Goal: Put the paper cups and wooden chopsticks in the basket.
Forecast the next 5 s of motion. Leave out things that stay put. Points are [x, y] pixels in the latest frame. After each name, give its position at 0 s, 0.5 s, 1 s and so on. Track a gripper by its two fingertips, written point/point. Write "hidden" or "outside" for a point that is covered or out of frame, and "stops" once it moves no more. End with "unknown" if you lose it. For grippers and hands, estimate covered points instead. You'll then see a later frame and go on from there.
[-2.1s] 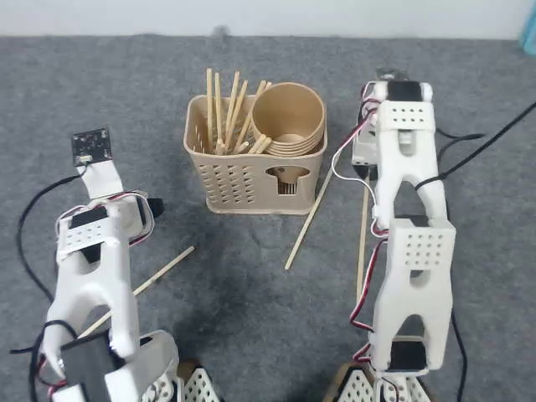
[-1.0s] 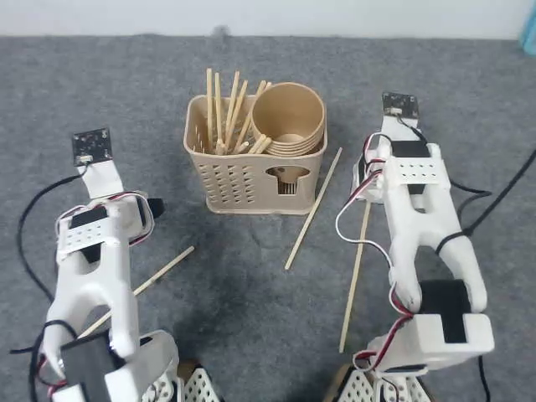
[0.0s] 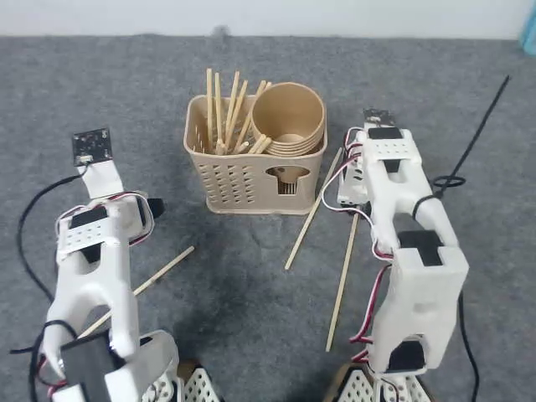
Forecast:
wooden chopstick: [343, 277] [347, 286] [362, 240] [378, 194] [352, 162] [297, 140] [243, 117] [239, 133] stops
left gripper: [121, 219]/[162, 206] [121, 219]/[162, 206] [121, 219]/[162, 206] [121, 219]/[162, 206] [121, 219]/[162, 206] [121, 219]/[162, 206] [121, 219]/[162, 206] [121, 219]/[162, 206] [121, 219]/[162, 206] [121, 219]/[162, 206] [131, 229]/[171, 226]
right gripper: [351, 214]/[365, 214] [352, 222]/[360, 222] [381, 186]/[392, 188] [410, 151]/[423, 155] [381, 121]/[394, 124] [314, 95]/[326, 95] [247, 69]/[257, 66] [234, 97]/[248, 95] [255, 108]/[276, 105] [342, 172]/[358, 173] [357, 202]/[370, 203]

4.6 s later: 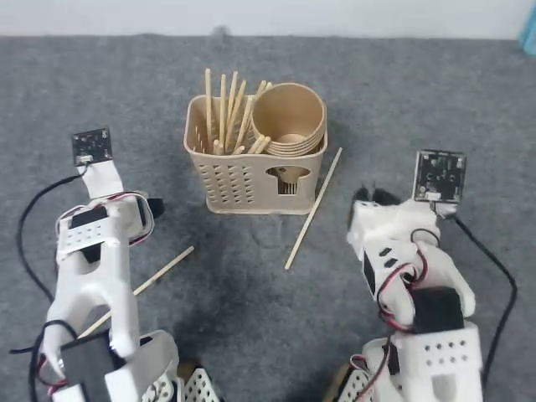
wooden chopstick: [135, 294] [135, 294] [135, 294] [135, 294] [134, 293] [132, 291] hidden hidden hidden hidden [74, 93]
left gripper: [121, 219]/[162, 206] [134, 231]/[173, 231] [146, 242]/[184, 257] [161, 239]/[197, 260] [169, 243]/[198, 262] [175, 251]/[182, 258] [165, 255]/[173, 261] [156, 258]/[163, 264] [99, 224]/[107, 226] [44, 148]/[49, 147] [28, 69]/[33, 68]
right gripper: [362, 188]/[376, 189] [356, 206]/[368, 206] [350, 225]/[360, 223] [348, 232]/[357, 229] stops

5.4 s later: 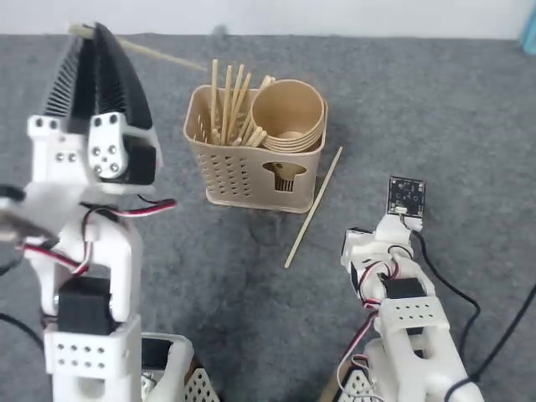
wooden chopstick: [138, 49] [185, 99] [204, 120] [210, 125] [213, 129] stops
left gripper: [84, 27]/[99, 24] [152, 64]/[162, 60] [185, 90]/[195, 87] [183, 100]/[229, 103] [149, 107]/[207, 109] [135, 145]/[174, 144] [140, 195]/[149, 193] [148, 198]/[156, 195] [155, 203]/[163, 201] [162, 209]/[169, 206] [167, 209]/[189, 208]
right gripper: [348, 231]/[358, 229] [348, 231]/[358, 229] [348, 231]/[358, 229] [348, 231]/[358, 229] [348, 231]/[358, 229] [354, 235]/[363, 234] [363, 240]/[372, 241] [367, 228]/[375, 230] [372, 203]/[380, 207] [369, 164]/[379, 168] [348, 148]/[362, 152]

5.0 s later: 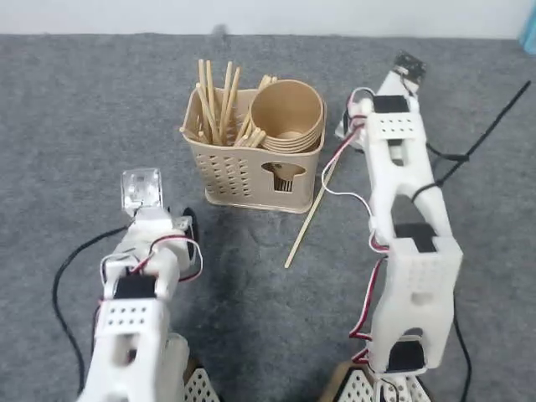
wooden chopstick: [314, 207] [314, 207] [318, 210] [313, 209] [324, 216] [316, 238] [313, 263] [326, 276] [346, 286] [367, 296] [382, 265]
right gripper: [348, 148]/[362, 152] [336, 147]/[349, 152] [334, 150]/[343, 152] [338, 156]/[345, 159] [353, 164]/[361, 167] [342, 177]/[350, 181] [335, 194]/[344, 197] [350, 201]/[359, 204] [372, 214]/[381, 217] [395, 226]/[404, 229] [410, 201]/[418, 204]

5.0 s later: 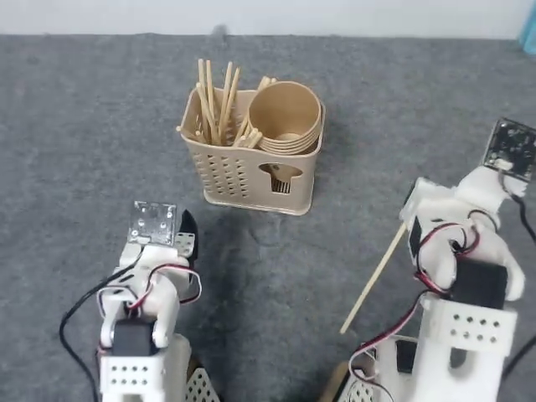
wooden chopstick: [382, 265] [410, 188] [349, 71] [272, 44] [242, 75] [246, 105] [250, 118] stops
left gripper: [163, 211]/[186, 209] [178, 216]/[203, 217] [187, 222]/[195, 224] [188, 227]/[196, 229] stops
right gripper: [410, 201]/[418, 204] [472, 106]/[482, 111] [396, 6]/[406, 8] [286, 0]/[297, 0] [234, 2]/[247, 1] [239, 11]/[255, 9] [304, 37]/[318, 35] [403, 89]/[412, 87] [437, 154]/[445, 152] [422, 195]/[430, 194] [390, 235]/[398, 234]

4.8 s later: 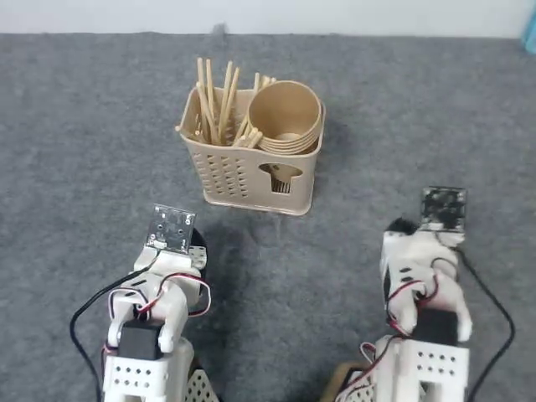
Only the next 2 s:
left gripper: [188, 228]/[196, 229] [188, 233]/[196, 234] [187, 252]/[195, 255] [176, 252]/[184, 254] [175, 252]/[184, 254]
right gripper: [395, 220]/[403, 219] [383, 257]/[390, 255] [379, 275]/[388, 274] [379, 283]/[387, 282] [379, 278]/[387, 277]

